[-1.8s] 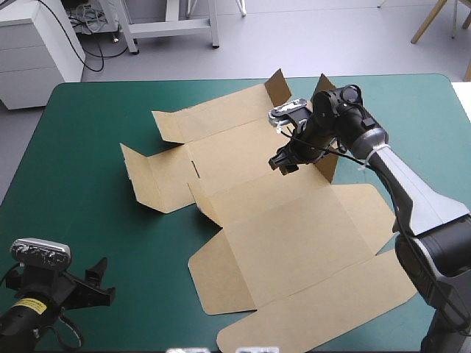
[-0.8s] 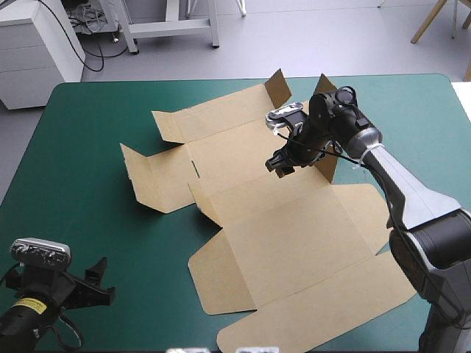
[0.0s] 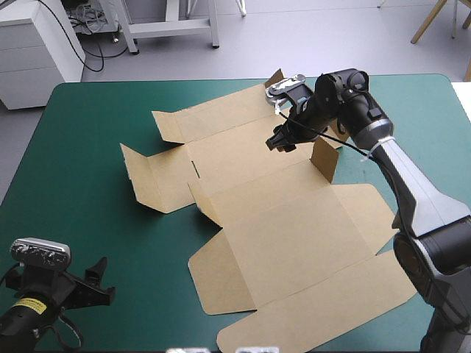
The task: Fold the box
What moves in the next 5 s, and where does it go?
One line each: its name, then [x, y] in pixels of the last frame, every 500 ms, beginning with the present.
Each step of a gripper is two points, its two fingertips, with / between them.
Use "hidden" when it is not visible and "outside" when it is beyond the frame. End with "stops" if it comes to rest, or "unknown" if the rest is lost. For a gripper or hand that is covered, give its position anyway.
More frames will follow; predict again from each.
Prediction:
brown cardboard box: [271, 215] [271, 215] [271, 215] [271, 215] [271, 215] [271, 215] [264, 217] [241, 226] [218, 235] [214, 237] [216, 239]
left gripper: [37, 250]/[105, 259] [37, 251]/[104, 260] [37, 252]/[104, 261] [37, 252]/[104, 262] [37, 252]/[104, 262] [37, 252]/[103, 262] [35, 253]/[101, 263] [31, 251]/[98, 261] [26, 249]/[94, 259] [25, 250]/[92, 259] [20, 252]/[86, 261]
right gripper: [286, 151]/[315, 140] [298, 151]/[327, 141] [310, 151]/[339, 142] [322, 151]/[350, 143] [315, 162]/[339, 155] [319, 162]/[331, 159] [312, 160]/[316, 159] [276, 160]/[279, 158] [240, 160]/[241, 156] [224, 162]/[224, 159] [220, 167]/[221, 163]

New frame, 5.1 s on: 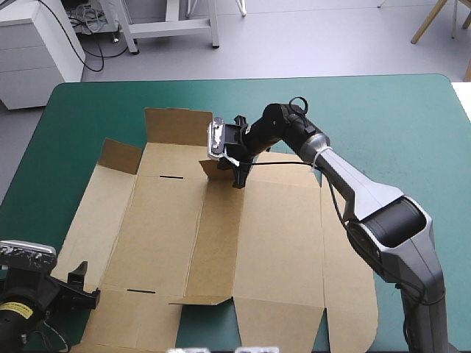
brown cardboard box: [216, 240] [216, 240] [216, 240] [216, 240] [216, 240] [221, 238] [239, 233] [248, 231] stops
left gripper: [18, 252]/[85, 262] [42, 241]/[77, 249] [65, 230]/[69, 237] [72, 243]/[67, 253] [80, 253]/[67, 266] [94, 243]/[88, 249] [116, 237]/[113, 240] [109, 251]/[98, 259] [90, 226]/[77, 238] [95, 222]/[82, 234] [107, 232]/[95, 243]
right gripper: [219, 168]/[220, 165] [264, 156]/[275, 153] [306, 145]/[328, 143] [299, 155]/[321, 152] [293, 163]/[315, 160] stops

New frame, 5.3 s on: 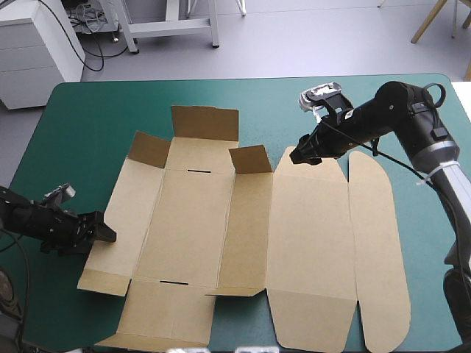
brown cardboard box: [248, 231] [249, 231] [249, 231] [250, 231] [247, 235] [240, 234] [232, 219] [245, 218] [259, 230] [263, 235] [263, 235]
left gripper: [115, 238]/[103, 249] [118, 238]/[109, 246] [121, 238]/[115, 243] [124, 237]/[121, 239] [137, 208]/[135, 207] [157, 172]/[155, 169] [189, 130]/[189, 126] [206, 130]/[206, 126] [217, 147]/[217, 142] [223, 151]/[223, 146] [224, 149]/[225, 143]
right gripper: [296, 162]/[317, 160] [296, 162]/[317, 160] [296, 161]/[318, 160] [297, 161]/[318, 160] [308, 158]/[328, 157] [329, 152]/[344, 146] [381, 142]/[383, 120] [413, 140]/[412, 114] [413, 136]/[414, 110] [392, 124]/[400, 103] [374, 119]/[386, 102]

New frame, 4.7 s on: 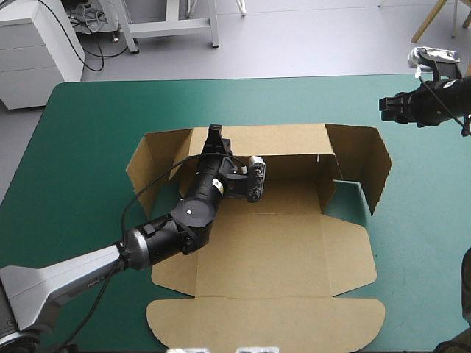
brown cardboard box: [263, 235] [263, 235] [263, 235] [261, 235] [258, 235] [258, 235] [257, 234] [254, 234] [252, 234] [252, 235] [257, 238]
left gripper: [224, 150]/[225, 145] [224, 148]/[224, 143] [222, 146]/[223, 140] [222, 145]/[223, 139] [223, 145]/[224, 139] [223, 145]/[224, 139] [222, 144]/[223, 138] [219, 143]/[220, 137] [216, 142]/[217, 136] [219, 149]/[221, 133] [226, 167]/[234, 127]
right gripper: [384, 119]/[396, 100] [369, 119]/[381, 103] [360, 122]/[369, 110] [355, 131]/[359, 126] [345, 153]/[346, 150] [325, 175]/[325, 171] [312, 183]/[313, 179] [311, 177]/[314, 174] [310, 172]/[315, 169] [308, 168]/[314, 165] [307, 166]/[313, 164]

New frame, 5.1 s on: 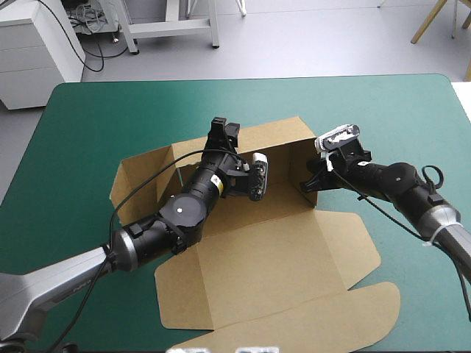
brown cardboard box: [258, 239] [259, 238] [259, 238] [259, 238] [260, 233] [271, 234] [272, 240] [271, 235] stops
left gripper: [228, 171]/[236, 126] [230, 182]/[237, 136] [232, 166]/[200, 127] [69, 96]/[125, 104] [47, 169]/[83, 174] [57, 185]/[88, 190] stops
right gripper: [307, 166]/[313, 163] [308, 165]/[314, 162] [308, 163]/[314, 161] [310, 162]/[316, 159] [314, 154]/[319, 153] [322, 152]/[327, 151] [320, 159]/[325, 158] [313, 153]/[320, 152] [313, 133]/[332, 128] [310, 138]/[333, 132] [306, 151]/[331, 145]

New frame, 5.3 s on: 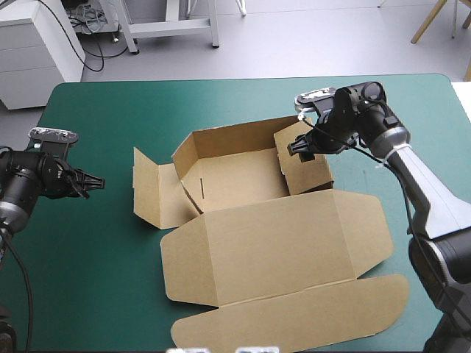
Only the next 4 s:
brown cardboard box: [271, 232] [275, 231] [278, 230] [281, 198] [277, 177] [281, 179] [291, 181] [296, 180] [297, 180]
left gripper: [59, 186]/[89, 190] [59, 187]/[89, 192] [60, 189]/[89, 193] [76, 184]/[92, 187] [122, 170]/[126, 172] [161, 147]/[162, 150] [181, 111]/[182, 115] [196, 102]/[197, 106] [200, 86]/[201, 91]
right gripper: [303, 160]/[330, 153] [307, 155]/[325, 150] [311, 149]/[320, 146] [343, 120]/[348, 118] [361, 102]/[367, 100] stops

